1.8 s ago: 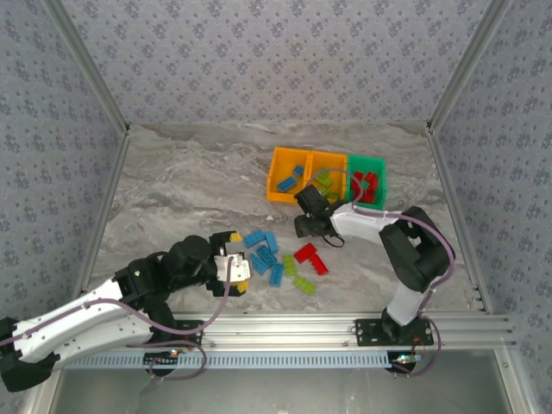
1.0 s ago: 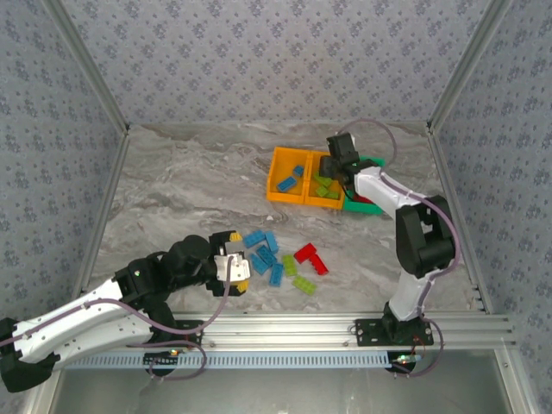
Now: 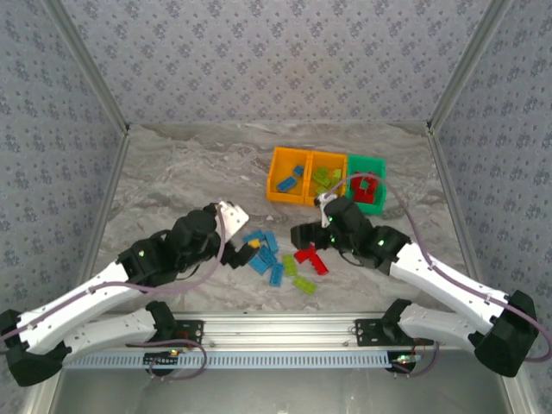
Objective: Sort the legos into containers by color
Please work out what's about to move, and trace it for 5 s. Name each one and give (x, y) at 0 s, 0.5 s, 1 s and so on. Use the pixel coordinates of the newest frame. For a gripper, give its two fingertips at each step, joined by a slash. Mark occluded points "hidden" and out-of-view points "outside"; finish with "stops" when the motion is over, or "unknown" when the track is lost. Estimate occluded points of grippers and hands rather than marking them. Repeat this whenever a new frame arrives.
blue lego brick: (272, 241) (272, 241) (272, 241) hidden hidden hidden hidden (284, 168) (284, 168) (284, 168) hidden
robot's left gripper: (230, 214)/(255, 240) (249, 239)/(271, 238) (264, 234)/(278, 232) (268, 241)/(277, 240) (272, 242)/(279, 241) (281, 183)/(288, 182) (285, 159)/(296, 160) (264, 194)/(276, 195) (228, 240)/(253, 238) (243, 241)/(270, 233) (248, 243)/(262, 238)
robot's right gripper: (294, 231)/(320, 226) (290, 266)/(315, 259) (300, 264)/(326, 260) (303, 263)/(329, 260) (303, 263)/(328, 261) (307, 257)/(332, 255) (311, 253)/(336, 253) (312, 256)/(337, 257) stops

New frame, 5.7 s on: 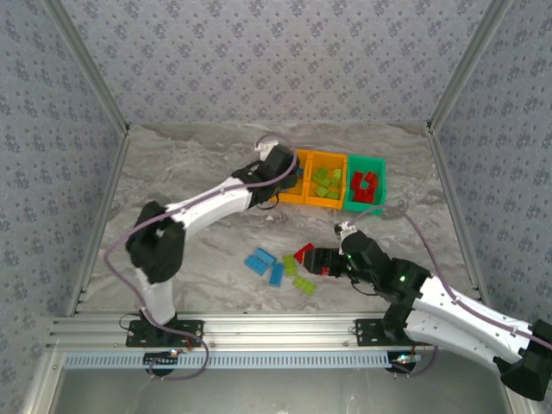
blue lego brick: (266, 256) (266, 256) (266, 256) (266, 256) hidden hidden hidden hidden hidden (292, 173) (292, 173)
robot's left gripper: (272, 174)/(288, 171) (281, 168)/(300, 164) (270, 165)/(293, 162) (267, 218)/(290, 229) (248, 247)/(273, 262) (253, 247)/(273, 257) (256, 246)/(272, 254) (282, 178)/(298, 186) (284, 159)/(302, 168) (271, 184)/(292, 197) (244, 238)/(260, 270)

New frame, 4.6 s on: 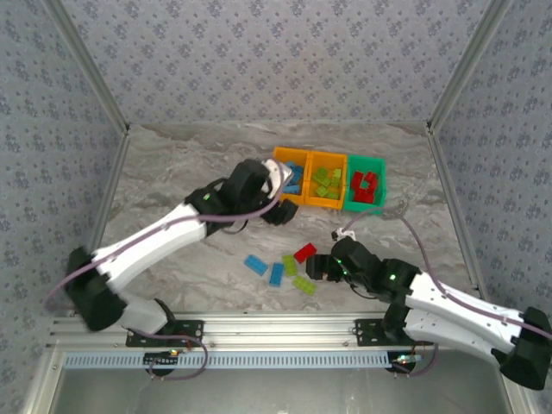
red lego brick: (304, 253) (304, 253) hidden (304, 253) (304, 253) hidden hidden hidden hidden (363, 176) (365, 174)
robot's left gripper: (271, 189)/(292, 204) (241, 243)/(256, 276) (239, 255)/(248, 290) (234, 249)/(245, 284) stops
robot's right gripper: (310, 262)/(336, 261) (306, 265)/(327, 260) (313, 258)/(319, 256) (366, 191)/(372, 193) (357, 171)/(369, 176) (348, 186)/(364, 192) (300, 250)/(327, 242) (299, 256)/(315, 248) (309, 228)/(326, 224) (358, 168)/(375, 174) (356, 156)/(382, 168)

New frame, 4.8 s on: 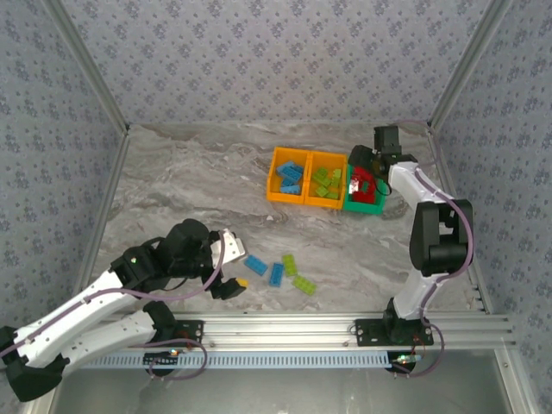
blue lego brick: (255, 265) (255, 265) (255, 265) hidden hidden hidden hidden hidden (278, 182) stops
robot's left gripper: (233, 248)/(246, 281) (233, 244)/(249, 274) (233, 239)/(261, 241) (245, 268)/(268, 254) (251, 270)/(259, 264) (258, 222)/(265, 218) (279, 168)/(288, 165) (275, 172)/(288, 172) (254, 214)/(272, 214) (267, 263)/(285, 269) (272, 272)/(285, 276)
robot's right gripper: (356, 157)/(379, 167) (347, 175)/(372, 185) (290, 276)/(313, 265) (294, 273)/(319, 262) (303, 274)/(327, 265) (302, 275)/(325, 266) (304, 273)/(327, 264) stops

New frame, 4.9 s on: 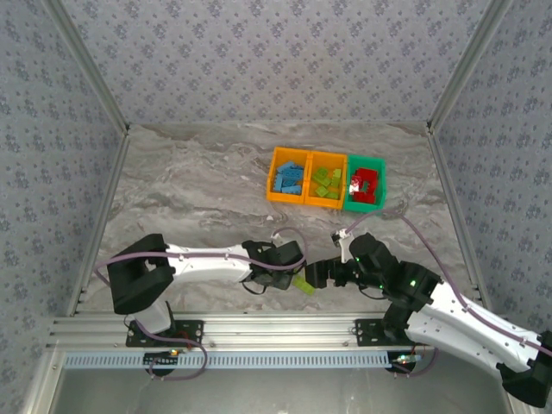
lime green lego brick: hidden hidden hidden (291, 265) hidden hidden hidden hidden hidden (321, 177) (319, 181)
robot's left gripper: (272, 272)/(284, 277) (272, 275)/(282, 278) (277, 219)/(287, 221) (280, 168)/(290, 170) (272, 168)/(288, 171) (243, 214)/(261, 228) (221, 244)/(240, 272) (218, 242)/(238, 269) (216, 241)/(237, 267) stops
robot's right gripper: (305, 270)/(329, 263) (305, 271)/(329, 264) (304, 267)/(326, 260) (306, 266)/(328, 260) (308, 265)/(330, 260) (298, 268)/(325, 262) (284, 267)/(305, 259) (291, 265)/(301, 261) (316, 210)/(325, 209) (319, 169)/(332, 170) (320, 185)/(338, 186)

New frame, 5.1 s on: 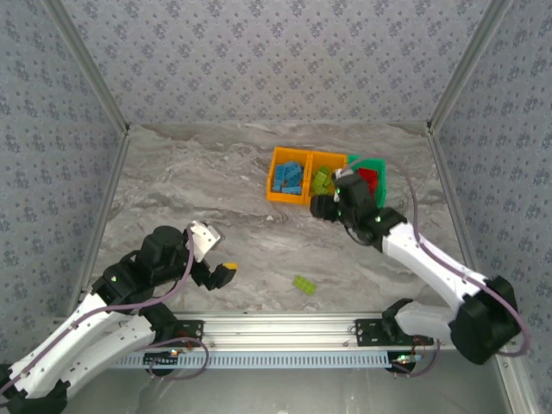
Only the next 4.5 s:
lime green lego brick: (304, 285) (304, 285) hidden hidden hidden (323, 184) stops
robot's left gripper: (214, 239)/(236, 264) (215, 240)/(236, 265) (217, 242)/(237, 267) (217, 242)/(237, 267) (216, 241)/(236, 267) (216, 240)/(236, 266) (209, 236)/(232, 260) (176, 221)/(210, 226) (154, 213)/(187, 208) (153, 206)/(182, 202)
robot's right gripper: (315, 201)/(334, 202) (293, 280)/(313, 268) (299, 285)/(309, 279) (301, 258)/(309, 254) (332, 185)/(340, 186) (312, 162)/(330, 166) (344, 183)/(375, 188) (382, 210)/(413, 218) (376, 197)/(406, 202) (373, 196)/(403, 200)

